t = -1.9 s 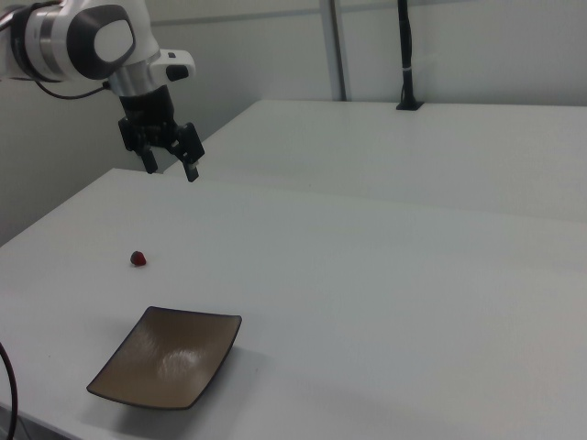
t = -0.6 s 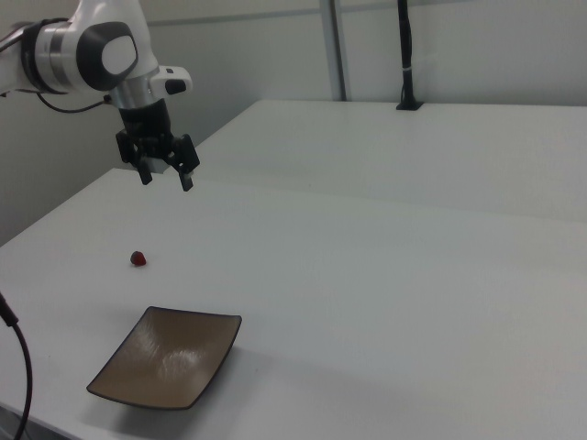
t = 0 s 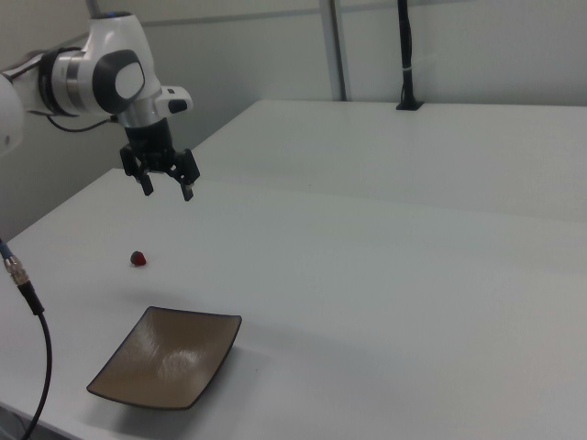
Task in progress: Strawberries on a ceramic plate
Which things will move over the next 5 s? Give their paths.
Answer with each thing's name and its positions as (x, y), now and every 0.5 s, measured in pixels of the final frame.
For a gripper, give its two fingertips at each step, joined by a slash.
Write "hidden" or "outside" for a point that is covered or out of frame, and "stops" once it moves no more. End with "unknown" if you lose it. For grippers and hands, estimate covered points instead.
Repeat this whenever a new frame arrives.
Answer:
red strawberry: (138, 258) (138, 258) (138, 258) (138, 258) (139, 258) (139, 258) (140, 258) (140, 257) (140, 251) (140, 238) (140, 222)
gripper: (189, 199)/(152, 194) (182, 216)/(146, 212) (171, 231)/(136, 228) (161, 239)/(127, 237) (150, 246)/(115, 246) (152, 251)/(118, 251) (156, 253)/(124, 255) (148, 257)/(135, 258) (148, 254)/(135, 255) (148, 218)/(135, 219) (164, 188)/(150, 188)

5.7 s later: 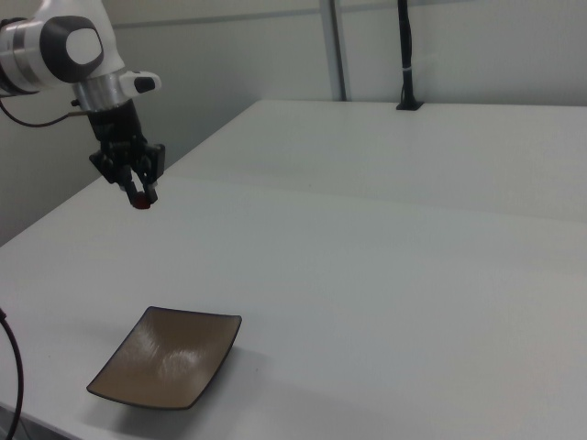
red strawberry: (140, 201) (138, 251) (135, 302) (146, 328) (160, 350) (166, 359) (169, 364) (171, 368) stops
gripper: (153, 203)/(137, 204) (145, 243)/(128, 243) (146, 306)/(128, 306) (165, 336)/(148, 335) (175, 351)/(159, 350) (180, 359)/(164, 357) (195, 333)/(155, 329) (188, 248)/(149, 245) (171, 184)/(134, 177) (197, 171)/(157, 167) (205, 171)/(164, 167)

